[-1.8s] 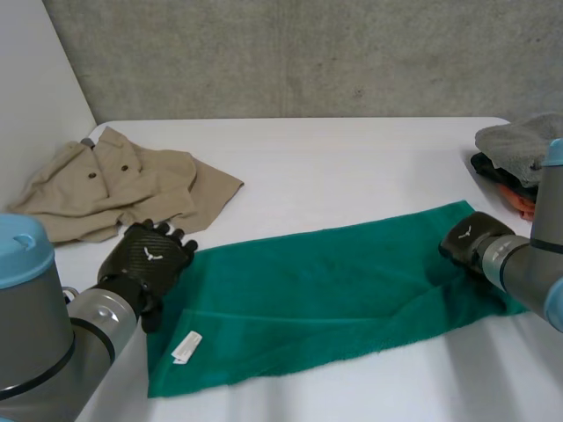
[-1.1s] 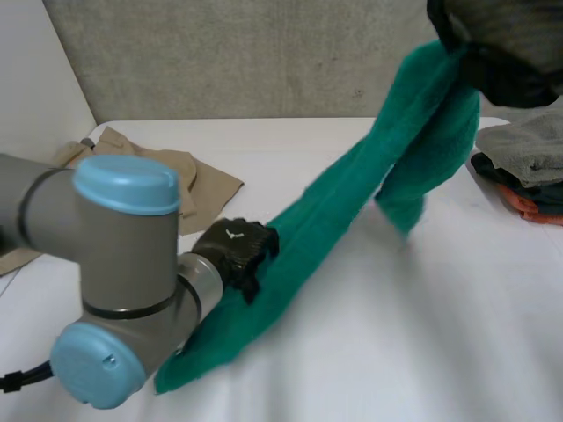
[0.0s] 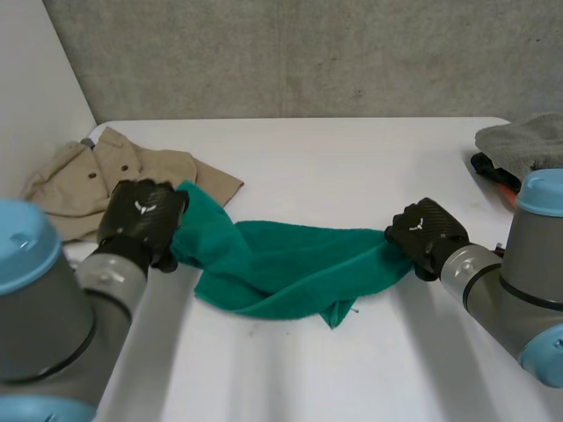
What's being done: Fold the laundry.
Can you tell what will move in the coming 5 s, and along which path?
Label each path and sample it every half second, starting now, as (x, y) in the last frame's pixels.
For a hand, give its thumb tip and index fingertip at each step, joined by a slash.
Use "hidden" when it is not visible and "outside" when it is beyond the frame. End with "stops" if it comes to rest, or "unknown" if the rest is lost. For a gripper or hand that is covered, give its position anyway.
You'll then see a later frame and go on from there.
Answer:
green towel: (286, 262) (281, 261) (299, 251) (305, 255) (310, 259) (319, 257) (306, 218) (289, 158) (291, 147) (309, 216) (308, 217)
left robot hand: (169, 266)/(182, 216) (197, 299)/(211, 253) (167, 224)/(180, 186) (183, 272)/(199, 226) (201, 290)/(217, 248) (202, 246)/(213, 220) (170, 166)/(178, 144) (132, 122)/(140, 99) (128, 183)/(140, 154) (164, 275)/(176, 240) (156, 269)/(166, 239)
right robot hand: (417, 268)/(391, 242) (416, 274)/(389, 245) (442, 232)/(416, 202) (446, 234)/(419, 203) (449, 244)/(422, 212) (462, 240)/(435, 208) (451, 179)/(430, 149) (438, 130)/(418, 98) (428, 171)/(405, 136) (417, 265)/(393, 235) (419, 264)/(395, 234)

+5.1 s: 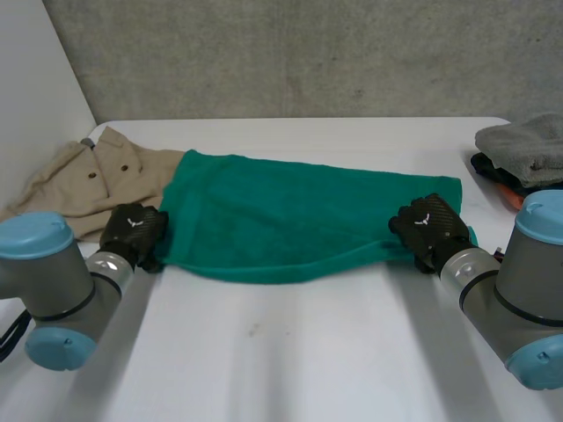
green towel: (308, 217) (304, 265) (328, 173) (345, 176) (347, 194) (346, 200) (344, 202) (343, 215) (340, 216) (352, 199) (384, 207)
left robot hand: (155, 268)/(164, 239) (120, 349)/(149, 312) (97, 96)/(105, 68) (148, 151)/(153, 85) (214, 211)/(227, 138) (211, 215)/(224, 139) (196, 221)/(210, 145) (188, 236)/(201, 160) (191, 240)/(205, 161) (221, 216)/(239, 144) (251, 208)/(267, 155)
right robot hand: (420, 264)/(395, 234) (448, 308)/(424, 284) (481, 113)/(462, 85) (446, 125)/(415, 80) (423, 149)/(392, 87) (421, 197)/(400, 141) (404, 204)/(392, 168) (405, 249)/(392, 208) (397, 260)/(386, 227) (406, 188)/(383, 154) (426, 99)/(405, 66)

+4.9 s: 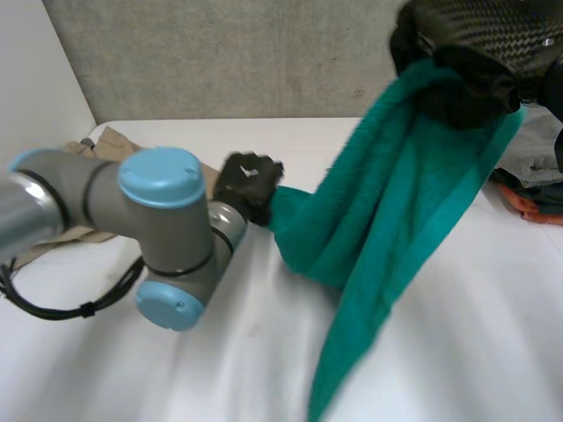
green towel: (387, 207) (374, 211) (321, 206) (269, 202) (243, 226) (251, 268) (259, 240) (289, 104) (301, 158) (297, 227) (292, 229)
left robot hand: (262, 221)/(279, 179) (207, 158)/(221, 55) (202, 189)/(215, 110) (197, 220)/(209, 165) (175, 249)/(192, 192) (161, 265)/(187, 196) (182, 218)/(204, 175) (143, 49)/(150, 35) (150, 183)/(165, 136) (167, 278)/(188, 211) (161, 254)/(179, 211)
right robot hand: (424, 102)/(404, 68) (435, 89)/(411, 57) (422, 117)/(401, 89) (410, 146)/(391, 120) (408, 189)/(389, 161) (419, 233)/(395, 199) (430, 195)/(409, 165) (490, 40)/(475, 30) (467, 146)/(450, 128) (434, 250)/(413, 218) (434, 255)/(411, 222)

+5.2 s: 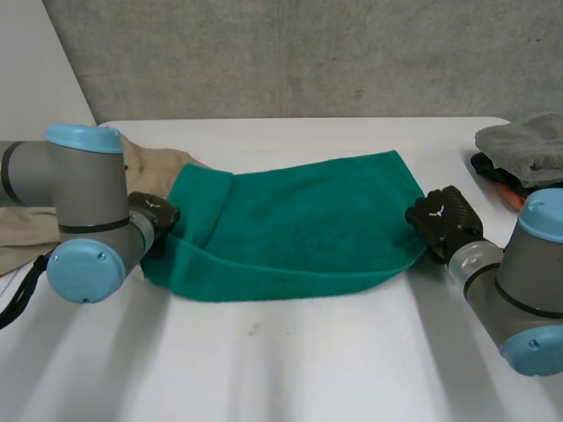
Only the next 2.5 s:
green towel: (292, 229) (301, 280) (320, 204) (303, 142) (307, 211) (318, 280)
left robot hand: (158, 253)/(175, 223) (84, 378)/(136, 326) (136, 152)/(148, 131) (135, 159)/(143, 133) (141, 255)/(158, 222) (100, 390)/(147, 338)
right robot hand: (435, 255)/(412, 222) (497, 312)/(463, 288) (488, 169)/(467, 145) (471, 159)/(454, 130) (468, 250)/(449, 223) (524, 323)/(497, 297)

